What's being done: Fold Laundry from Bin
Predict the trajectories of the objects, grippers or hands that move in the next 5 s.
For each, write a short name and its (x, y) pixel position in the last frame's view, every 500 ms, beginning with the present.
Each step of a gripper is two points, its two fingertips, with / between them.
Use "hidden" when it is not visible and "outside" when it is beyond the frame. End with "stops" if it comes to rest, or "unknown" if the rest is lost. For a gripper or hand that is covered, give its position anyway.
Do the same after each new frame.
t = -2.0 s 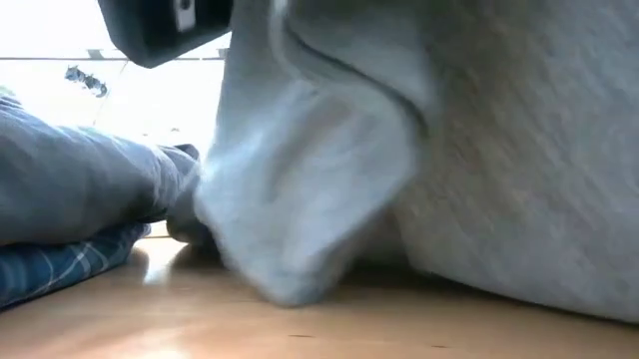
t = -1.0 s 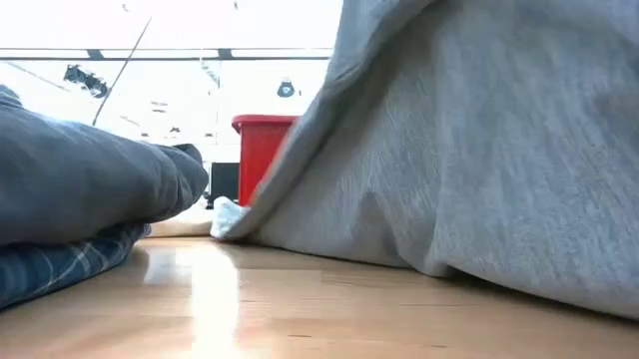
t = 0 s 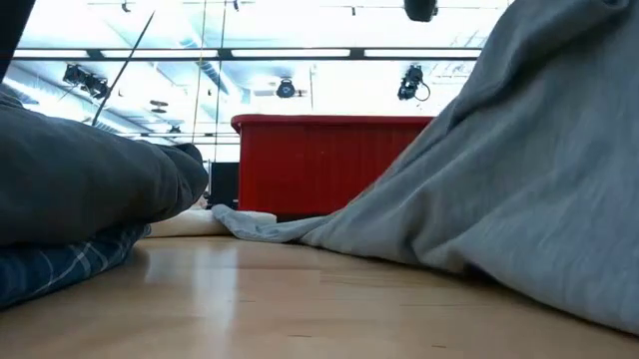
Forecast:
gray shirt: (524, 204) (541, 221) (547, 224) (531, 245) (519, 249) stops
robot's left gripper: outside outside (595, 8)/outside outside (451, 57)/(465, 33) (266, 168)/(264, 169) (251, 172)/(237, 175) (246, 176)/(231, 175) (234, 205)/(218, 205) (222, 224)/(205, 225) (204, 224)/(203, 224)
robot's right gripper: outside outside outside outside outside outside outside/(479, 9) (444, 20)/(448, 37) (428, 27)/(436, 43) (423, 26)/(433, 42) (421, 26)/(432, 43)

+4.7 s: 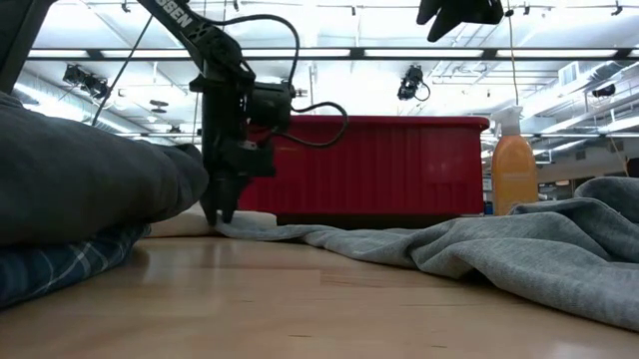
robot's left gripper: (226, 224)/(213, 225) (218, 205)/(217, 205) (300, 137)/(300, 137) (329, 128)/(329, 128) (346, 137)/(346, 137) (353, 170)/(353, 170) (351, 179)/(351, 179) (354, 179)/(353, 179) (367, 171)/(367, 173) (378, 163)/(378, 168) (359, 157)/(363, 163)
robot's right gripper: (423, 26)/(433, 42) (425, 28)/(436, 44) (489, 59)/(493, 77) (547, 110)/(542, 133) (593, 175)/(594, 191) outside outside outside outside outside outside

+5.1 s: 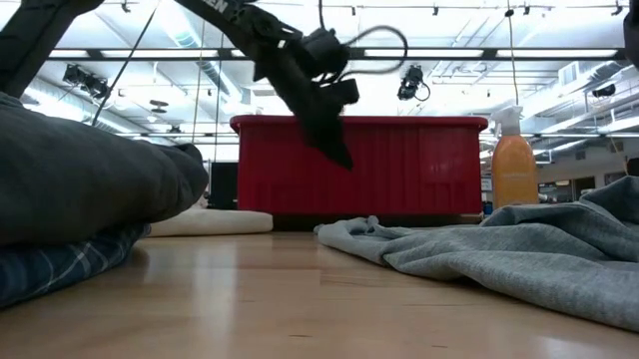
gray shirt: (524, 251) (524, 251) (524, 251) (524, 251) (524, 251) (524, 251) (524, 251) (524, 251) (524, 251) (524, 252) (539, 232)
robot's left gripper: (350, 168)/(353, 166) (344, 143)/(346, 134) (315, 169)/(317, 166) (301, 130)/(305, 124) (304, 110)/(307, 104) (303, 75)/(305, 62) (298, 64)/(298, 50) (291, 72)/(290, 59) stops
robot's right gripper: outside outside (503, 147)/(500, 157) (504, 144)/(501, 154) (533, 125)/(543, 165) (534, 169)/(565, 182) (485, 151)/(508, 159) (524, 192)/(542, 187) (561, 201)/(573, 197) (569, 242)/(574, 238) (631, 134)/(632, 135)

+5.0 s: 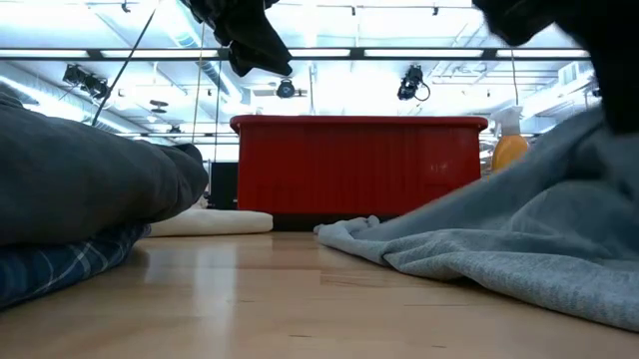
gray shirt: (539, 232) (535, 242) (530, 252) stops
robot's left gripper: (291, 72)/(290, 59) (292, 71)/(292, 58) (306, 74)/(306, 62) (337, 156)/(342, 151) (364, 172)/(370, 173) (362, 197)/(369, 201) (361, 206)/(365, 210) (361, 206)/(364, 211) (367, 211)/(370, 216) (371, 213)/(371, 214) (368, 197)/(368, 197)
robot's right gripper: (631, 134)/(632, 135) outside outside outside outside outside outside (637, 29)/outside (600, 27)/outside (592, 25)/outside (587, 28)/outside

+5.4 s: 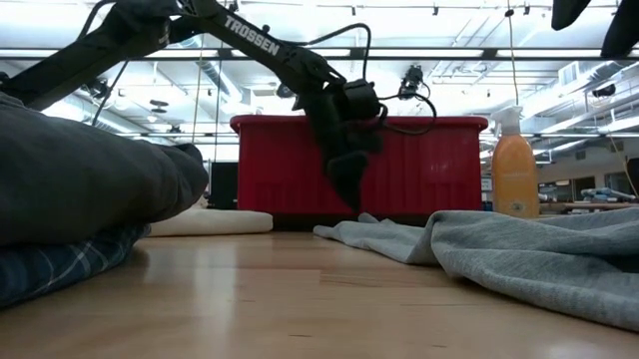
robot's left gripper: (356, 209)/(361, 211) (371, 213)/(374, 217) (365, 213)/(365, 213) (371, 207)/(371, 207) (365, 205)/(365, 206) (359, 189)/(366, 197) (352, 178)/(362, 169) (386, 140)/(386, 127) (363, 78)/(359, 64) (299, 109)/(295, 96) (295, 109)/(291, 94)
robot's right gripper: (569, 32)/(620, 58) (567, 27)/(619, 54) (567, 29)/(619, 55) (578, 29)/(636, 53) (575, 24)/(634, 49) (599, 17)/outside outside outside outside outside outside

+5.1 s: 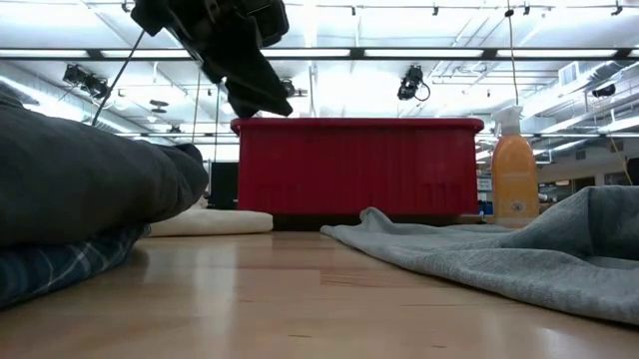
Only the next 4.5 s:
gray shirt: (527, 253) (527, 253) (527, 253) (531, 247) (535, 240) (538, 237) (534, 252) (524, 263) stops
robot's left gripper: (290, 110)/(285, 95) (267, 121)/(259, 105) (259, 128)/(251, 112) (252, 134)/(243, 119) (250, 136)/(240, 122) (250, 136)/(240, 122) (248, 135)/(238, 122) (268, 108)/(258, 92) (324, 183)/(326, 178) (338, 220)/(342, 223)

